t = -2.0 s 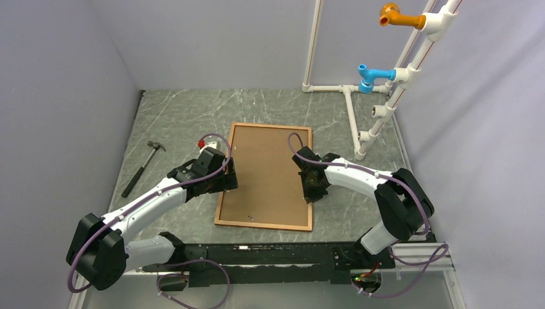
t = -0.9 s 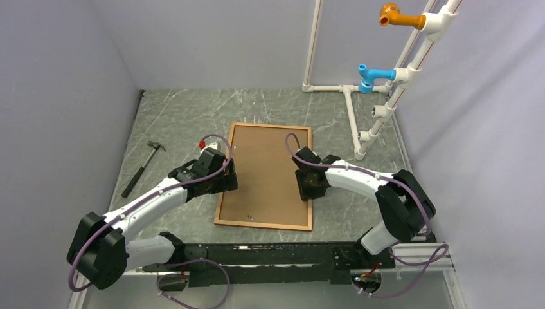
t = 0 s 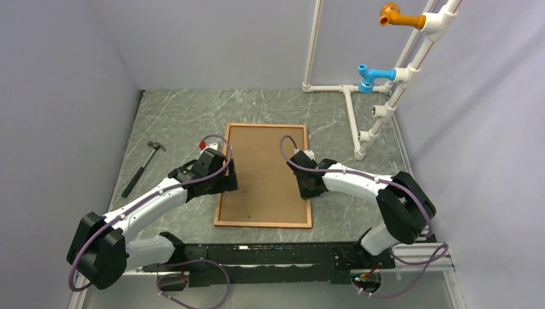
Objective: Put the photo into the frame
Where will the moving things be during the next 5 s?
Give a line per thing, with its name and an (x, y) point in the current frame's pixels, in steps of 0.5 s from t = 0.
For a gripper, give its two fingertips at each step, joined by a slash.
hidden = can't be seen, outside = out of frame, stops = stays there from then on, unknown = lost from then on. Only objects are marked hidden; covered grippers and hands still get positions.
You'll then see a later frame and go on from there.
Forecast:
wooden picture frame: (265, 174) (264, 174) (264, 174) (264, 174) (264, 174) (264, 174) (264, 174) (264, 174) (266, 176) (274, 181) (276, 189)
robot's left gripper: (214, 189)/(236, 185) (215, 189)/(238, 185) (214, 189)/(237, 186) (210, 195)/(233, 190) (214, 195)/(235, 190) (214, 196)/(236, 191) (214, 196)/(236, 191) (214, 197)/(235, 193) (216, 196)/(236, 192) (225, 200)/(238, 198) (223, 216)/(245, 212)
robot's right gripper: (306, 196)/(309, 195) (306, 195)/(309, 194) (297, 195)/(320, 190) (298, 177)/(321, 177) (293, 151)/(313, 153) (299, 151)/(306, 152) (304, 151)/(306, 151) (299, 152)/(311, 153) (304, 151)/(305, 151) (313, 158)/(314, 158) (306, 164)/(324, 166)

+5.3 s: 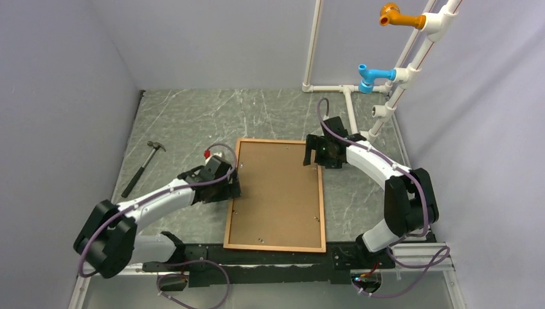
wooden picture frame: (277, 194) (277, 194) (277, 194) (277, 194) (277, 194) (275, 189) (270, 185) stops
robot's left gripper: (217, 199)/(239, 194) (226, 169)/(247, 167) (234, 164)/(243, 164) (237, 163)/(238, 163) (226, 174)/(246, 170) (236, 176)/(253, 172) (254, 146)/(272, 143) (232, 152)/(255, 151) (210, 201)/(232, 196) (206, 224)/(227, 214) (215, 208)/(235, 199)
robot's right gripper: (305, 164)/(325, 167) (308, 179)/(328, 184) (308, 180)/(327, 185) (307, 180)/(327, 185) (309, 182)/(329, 188) (302, 192)/(321, 197) (280, 217)/(300, 220) (268, 225)/(289, 223) (298, 177)/(319, 181) (312, 170)/(333, 175) (313, 177)/(334, 182)

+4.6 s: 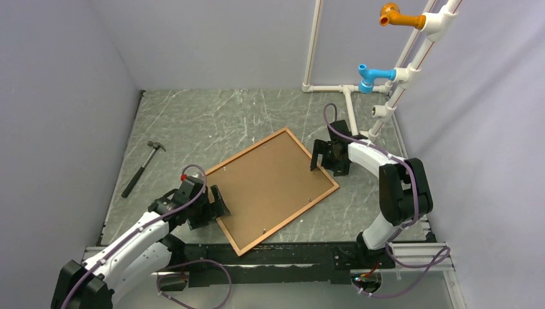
robot's left gripper: (208, 223)/(229, 213) (216, 206)/(235, 197) (215, 190)/(237, 183) (208, 195)/(230, 188) (215, 199)/(234, 192) stops
robot's right gripper: (312, 169)/(333, 174) (314, 180)/(335, 185) (317, 198)/(337, 205) (316, 185)/(337, 192) (313, 195)/(333, 199) (315, 191)/(335, 195) (330, 194)/(334, 194) (330, 194)/(334, 194) (323, 194)/(335, 195) (331, 194)/(335, 194) (321, 189)/(338, 191)

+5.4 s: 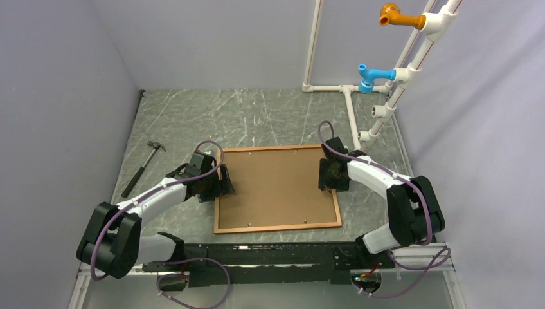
robot's left gripper: (216, 198)/(234, 192) (217, 197)/(235, 191) (218, 197)/(235, 191) (217, 197)/(237, 190) (215, 192)/(235, 186) (213, 181)/(231, 177) (220, 175)/(220, 175) (217, 175)/(226, 173) (216, 173)/(230, 170) (221, 174)/(222, 174) (217, 175)/(225, 173)
robot's right gripper: (323, 188)/(336, 190) (327, 189)/(336, 190) (331, 190)/(336, 190) (326, 189)/(336, 190) (312, 186)/(333, 189) stops

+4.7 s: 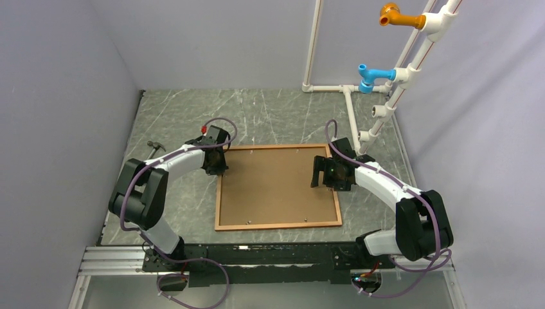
wooden picture frame: (277, 186) (277, 186) (277, 186) (276, 180) (274, 174) (271, 173) (269, 173) (269, 168) (265, 162) (258, 164) (256, 165)
robot's left gripper: (221, 173)/(221, 173) (212, 172)/(233, 166) (209, 206)/(229, 199) (220, 196)/(239, 189) (207, 182)/(229, 176) (213, 177)/(237, 175) (234, 175)/(256, 182) (256, 177)/(275, 196) (262, 186)/(277, 209) (261, 188)/(271, 205) (262, 190)/(264, 194)
robot's right gripper: (312, 185)/(333, 189) (313, 186)/(335, 190) (321, 190)/(344, 197) (316, 199)/(338, 205) (305, 195)/(327, 201) (313, 208)/(328, 212) (320, 214)/(321, 214) (321, 206)/(322, 206) (322, 194)/(323, 194) (320, 189)/(321, 189) (317, 187)/(319, 187)

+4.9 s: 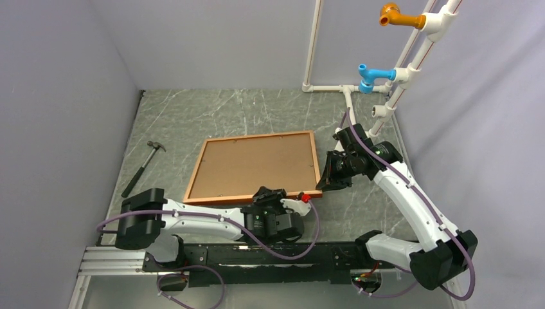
wooden picture frame: (257, 166) (251, 164) (245, 157) (244, 159) (244, 160) (243, 164) (240, 170) (237, 169) (233, 170) (231, 180) (241, 186)
robot's left gripper: (263, 187)/(267, 194) (259, 187)/(260, 192) (248, 176)/(251, 180) (243, 178)/(246, 183) (243, 180)/(246, 186) (244, 183)/(247, 188) (242, 179)/(245, 185) (244, 160)/(264, 188) (229, 149)/(254, 176) (249, 161)/(272, 186) (249, 178)/(272, 194)
robot's right gripper: (319, 188)/(320, 189) (309, 183)/(316, 185) (313, 155)/(334, 149) (311, 178)/(325, 144) (298, 188)/(296, 157) (287, 191)/(283, 170) (285, 181)/(283, 175) (285, 177)/(285, 170) (286, 169)/(285, 162) (289, 161)/(290, 156) (301, 170)/(304, 169)

